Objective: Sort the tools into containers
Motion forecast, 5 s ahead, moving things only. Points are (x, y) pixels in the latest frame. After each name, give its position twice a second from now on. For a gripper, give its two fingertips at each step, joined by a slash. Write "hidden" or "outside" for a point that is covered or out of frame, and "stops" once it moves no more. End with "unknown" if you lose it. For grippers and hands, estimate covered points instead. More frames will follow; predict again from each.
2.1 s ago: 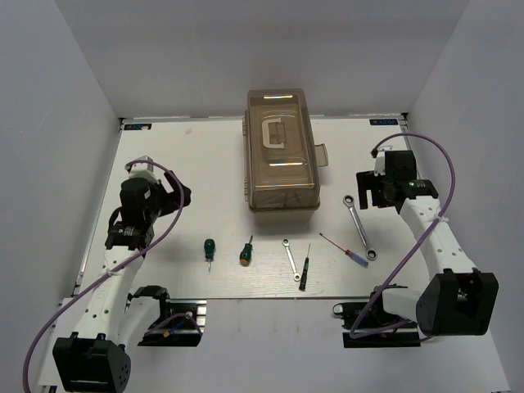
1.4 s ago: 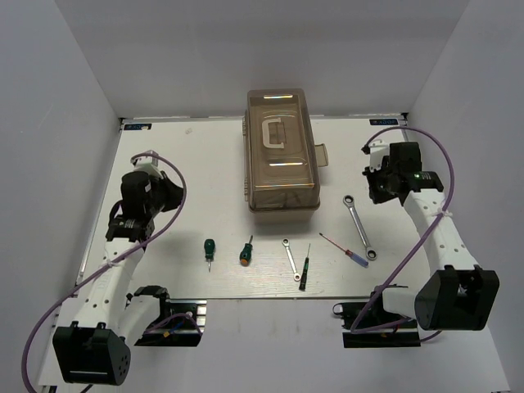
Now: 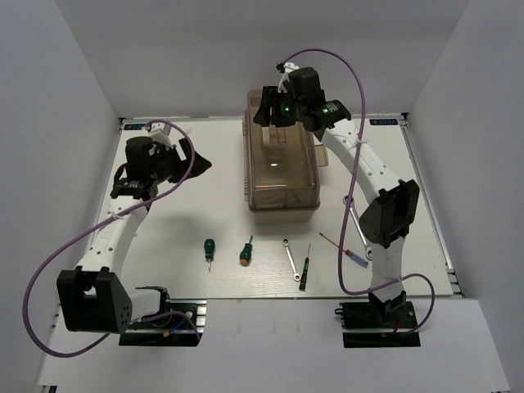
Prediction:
robot's left gripper: (193, 168)/(210, 164) (194, 168)/(211, 163) (194, 167)/(211, 162) (194, 158)/(211, 154) (204, 141)/(218, 138) (230, 134)/(242, 131) (252, 126)/(263, 123) (252, 121)/(262, 117) (259, 120)/(268, 116) (263, 122)/(272, 118) (269, 127)/(277, 123)
robot's right gripper: (255, 119)/(270, 119) (257, 125)/(270, 126) (259, 131)/(272, 133) (258, 131)/(269, 135) (260, 130)/(268, 134) (263, 129)/(268, 132) (264, 128)/(269, 131) (265, 127)/(270, 130) (266, 126)/(270, 129) (264, 125)/(270, 130) (282, 120)/(290, 125)

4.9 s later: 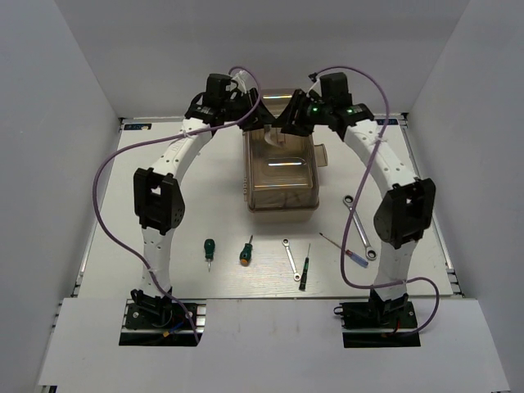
beige toolbox with translucent lid: (282, 151) (282, 151) (282, 151) (282, 151) (282, 151) (277, 147) (269, 147) (259, 150) (253, 156) stops
robot's left gripper: (268, 126)/(276, 122) (272, 130)/(276, 128) (273, 130)/(275, 129) (274, 130)/(276, 129) (273, 128)/(274, 127) (235, 115)/(237, 114) (204, 126)/(216, 118) (177, 128)/(192, 118) (175, 136)/(175, 136) (193, 184)/(208, 182) (196, 188)/(210, 187)
robot's right gripper: (273, 125)/(282, 130) (319, 111)/(330, 116) (318, 145)/(331, 150) (319, 157)/(329, 160) (324, 159)/(325, 159) (331, 159)/(332, 160) (336, 157)/(341, 160) (346, 151)/(357, 155) (360, 196)/(371, 194) (357, 229)/(368, 223) (356, 230)/(367, 227)

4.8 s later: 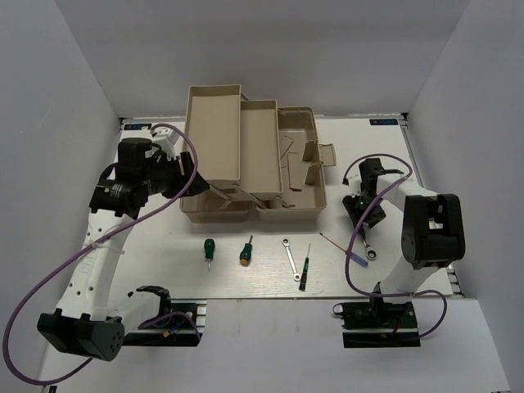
large silver wrench: (359, 228) (360, 227) (360, 226) (359, 223) (361, 213) (363, 192) (344, 161) (308, 164) (298, 175) (298, 180) (302, 180)
robot's left gripper: (194, 186)/(209, 185) (200, 190)/(213, 189) (208, 192)/(220, 192) (216, 191)/(228, 191) (223, 191)/(235, 191) (228, 192)/(239, 193) (238, 195)/(251, 197) (257, 209)/(270, 214) (274, 235)/(288, 242) (286, 241)/(298, 247) (288, 254)/(293, 256)
robot's right gripper: (357, 231)/(370, 226) (358, 228)/(362, 226) (359, 226)/(362, 226) (358, 224)/(361, 224) (360, 215)/(363, 215) (367, 197)/(370, 197) (347, 160)/(350, 160) (306, 165)/(309, 165) (300, 167)/(305, 167) (305, 158)/(309, 158) (319, 195)/(325, 193)

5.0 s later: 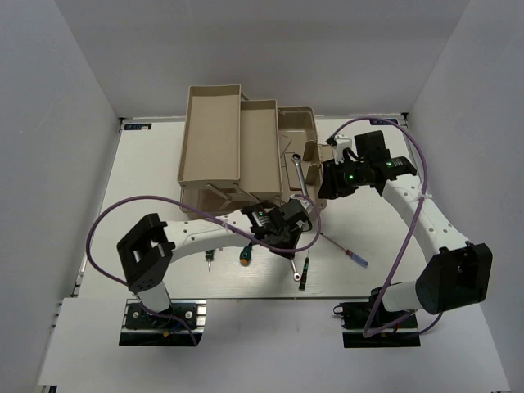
small silver wrench: (292, 260) (292, 260) (292, 260) (292, 260) (291, 261) (287, 264) (288, 262) (306, 234) (310, 175) (299, 177) (296, 181)
robot's left gripper: (288, 254)/(293, 256) (282, 255)/(295, 257) (288, 254)/(301, 254) (284, 255)/(294, 255) (288, 259)/(292, 259) (288, 260)/(290, 261) (283, 259)/(285, 260) (309, 233)/(312, 235) (315, 158)/(317, 159) (295, 154)/(311, 156) (281, 163)/(294, 166)
robot's right gripper: (319, 195)/(325, 193) (330, 213)/(338, 210) (335, 215)/(343, 212) (339, 214)/(347, 212) (340, 214)/(349, 213) (343, 213)/(351, 212) (347, 216)/(358, 214) (350, 218)/(361, 216) (352, 222)/(363, 220) (348, 242)/(361, 235) (349, 265)/(359, 254)

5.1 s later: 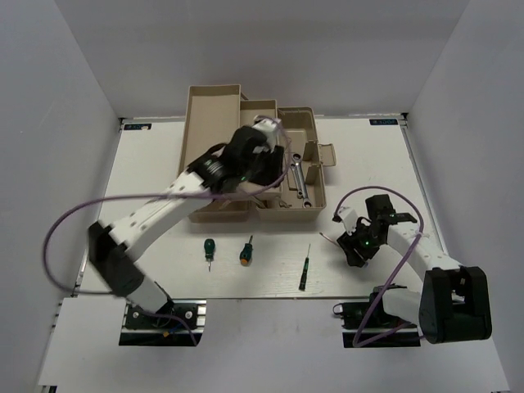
blue and red screwdriver: (345, 250) (344, 245) (332, 208) (271, 143) (257, 155) (254, 158) (254, 158) (254, 158) hidden hidden (252, 158)
thin black and green screwdriver: (305, 269) (305, 269) (305, 269) (305, 269) (305, 269) (305, 269) (305, 268) (314, 240) hidden hidden (272, 155)
robot's left gripper: (267, 172)/(282, 176) (245, 215)/(261, 221) (248, 240)/(261, 247) (260, 244)/(277, 255) (281, 247)/(300, 260) (294, 262)/(311, 275) (298, 271)/(305, 277) (303, 264)/(304, 265) (282, 161)/(284, 161) (268, 150)/(273, 151) (259, 139)/(271, 141)
robot's right gripper: (350, 263)/(359, 252) (355, 253)/(357, 250) (341, 221)/(343, 217) (271, 148)/(273, 148) (260, 147)/(269, 147) (339, 149)/(348, 149) (349, 171)/(358, 172) (350, 185)/(362, 185) (350, 199)/(364, 194) (333, 216)/(339, 209) (308, 236)/(311, 227)

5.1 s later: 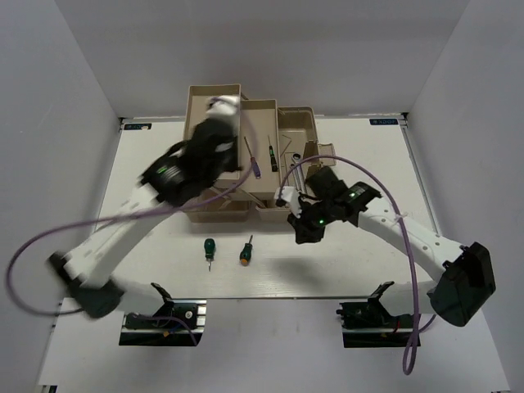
stubby green screwdriver with orange cap: (246, 252) (246, 252) (246, 252) (245, 251) (245, 252) hidden (242, 241) (242, 174) (214, 150) (207, 156) (207, 156)
robot's left gripper: (236, 150)/(236, 150) (184, 230)/(199, 230) (181, 240)/(196, 238) (181, 243)/(196, 241) (181, 249)/(197, 248) (188, 257)/(203, 256) (198, 257)/(218, 255) (204, 258)/(224, 255) (202, 256)/(222, 254) (207, 250)/(220, 250) (219, 245)/(227, 246)
robot's right gripper: (296, 241)/(297, 240) (255, 279)/(268, 260) (230, 260)/(251, 249) (231, 255)/(251, 245) (234, 258)/(251, 250) (247, 261)/(256, 256) (250, 257)/(254, 247) (247, 175)/(254, 164) (218, 158)/(232, 141) (236, 158)/(254, 141) (267, 165)/(276, 157)

